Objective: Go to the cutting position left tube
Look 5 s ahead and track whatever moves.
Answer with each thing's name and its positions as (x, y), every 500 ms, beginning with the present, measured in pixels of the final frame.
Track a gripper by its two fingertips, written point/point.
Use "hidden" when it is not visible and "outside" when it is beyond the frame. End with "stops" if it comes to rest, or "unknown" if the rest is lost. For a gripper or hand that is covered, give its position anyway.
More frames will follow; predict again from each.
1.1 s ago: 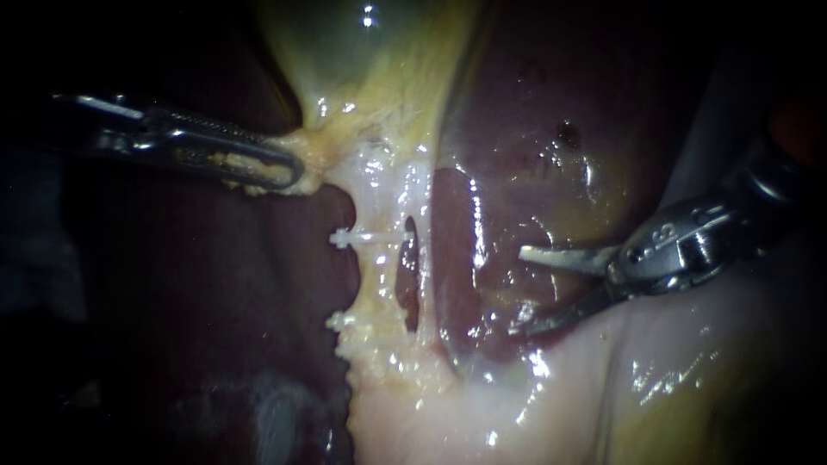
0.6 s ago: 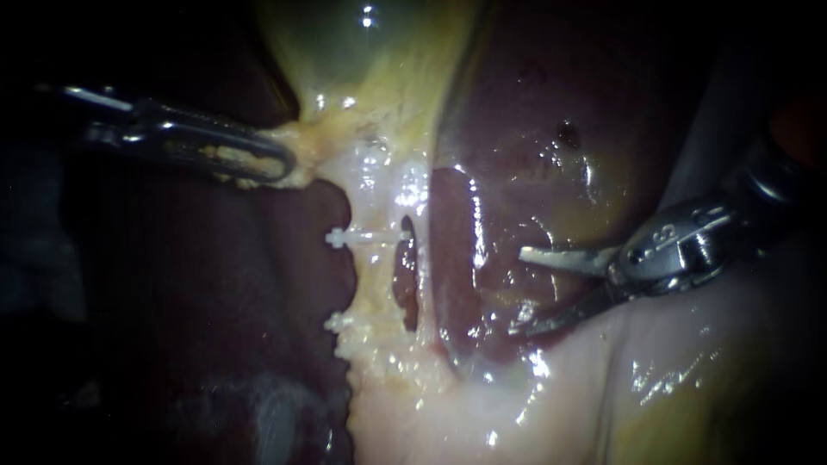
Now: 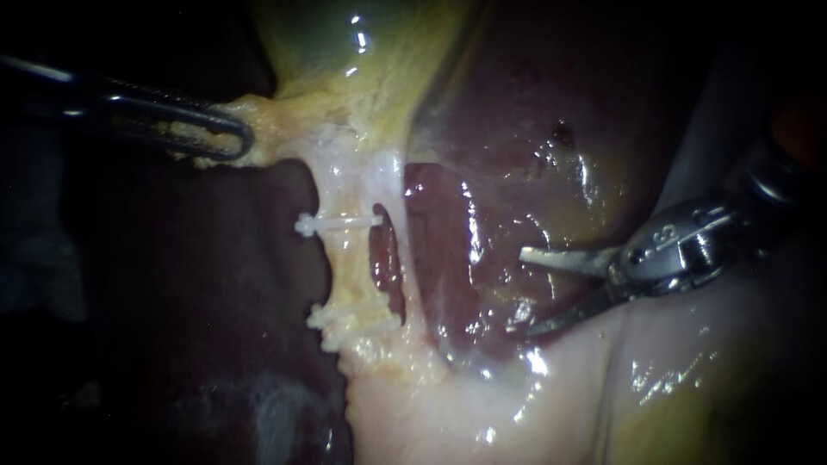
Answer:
pale duct with white clips: (350, 256) (350, 256) (349, 257) (349, 257) (349, 257) (342, 256) (335, 255) (329, 254) (320, 256) (307, 258) (304, 257)
right gripper: (521, 254)/(510, 336) (491, 254)/(476, 340) (398, 247)/(388, 320) (375, 251)/(362, 314) (379, 234)/(368, 293) (349, 241)/(330, 296) (314, 243)/(290, 298) (286, 241)/(264, 292) (259, 248)/(245, 300) (234, 255)/(228, 310) (229, 253)/(222, 309)

